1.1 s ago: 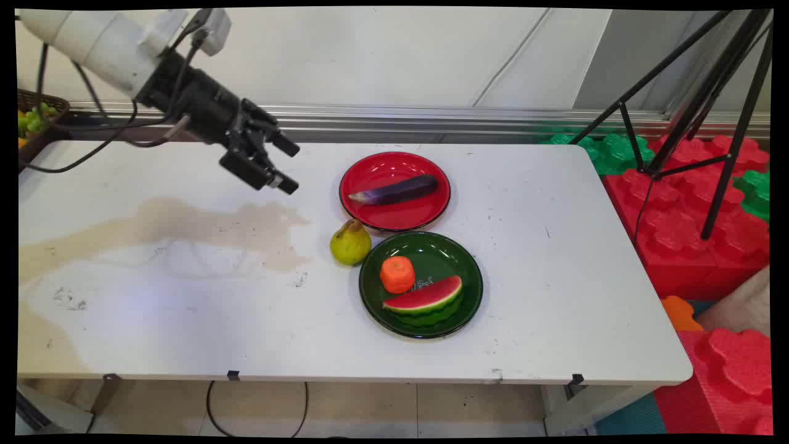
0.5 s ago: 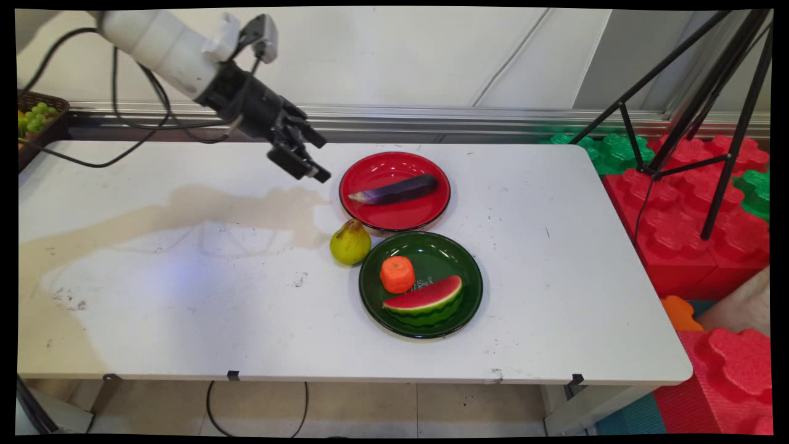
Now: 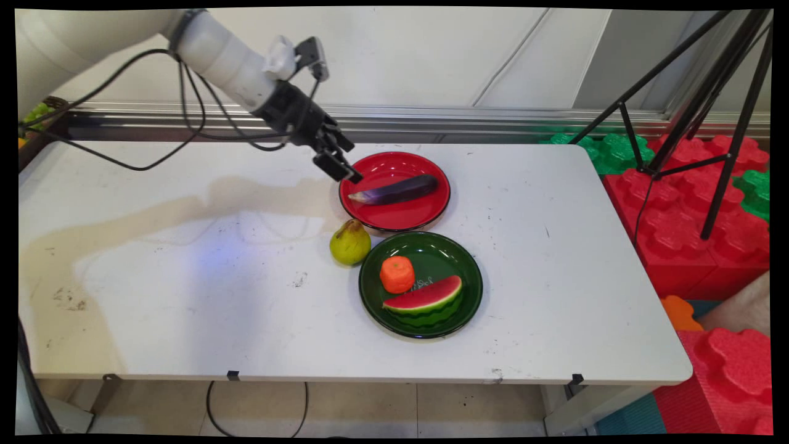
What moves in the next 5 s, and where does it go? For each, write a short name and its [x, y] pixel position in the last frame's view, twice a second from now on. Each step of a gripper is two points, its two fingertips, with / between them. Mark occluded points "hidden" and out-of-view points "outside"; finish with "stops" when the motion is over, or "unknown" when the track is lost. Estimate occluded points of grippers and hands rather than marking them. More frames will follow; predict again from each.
purple eggplant: [396, 191] [396, 191] [396, 191] [396, 191] [396, 191] [396, 190] [396, 186] [396, 178] [391, 167] [372, 161] [349, 156]
black robot gripper: [359, 179]/[351, 147] [382, 184]/[373, 154] [397, 193]/[387, 164] [397, 197]/[390, 169] [399, 201]/[391, 174] [398, 199]/[393, 181] [397, 193]/[393, 180] [396, 184]/[392, 172] [390, 172]/[387, 160] [370, 165]/[370, 153] [346, 160]/[347, 149]

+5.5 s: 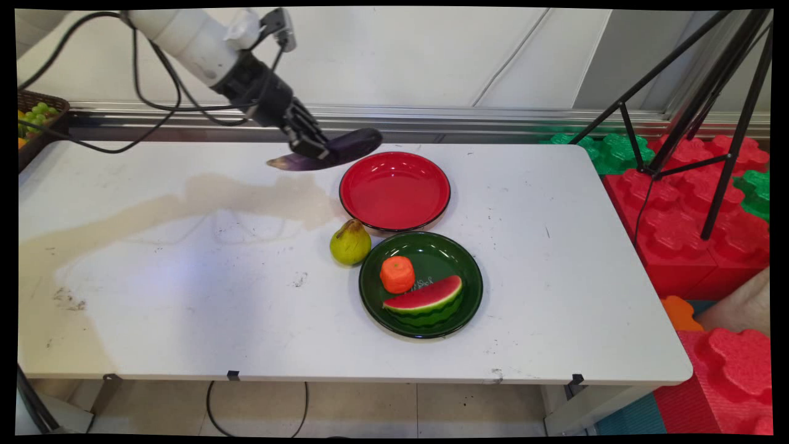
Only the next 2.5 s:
purple eggplant: [327, 152] [308, 171] [289, 190] [272, 209] [275, 221] [277, 228]
black robot gripper: [323, 155]/[327, 144] [304, 175]/[308, 164] [285, 195]/[290, 183] [268, 214]/[273, 202] [273, 224]/[276, 211] [277, 232]/[276, 210]

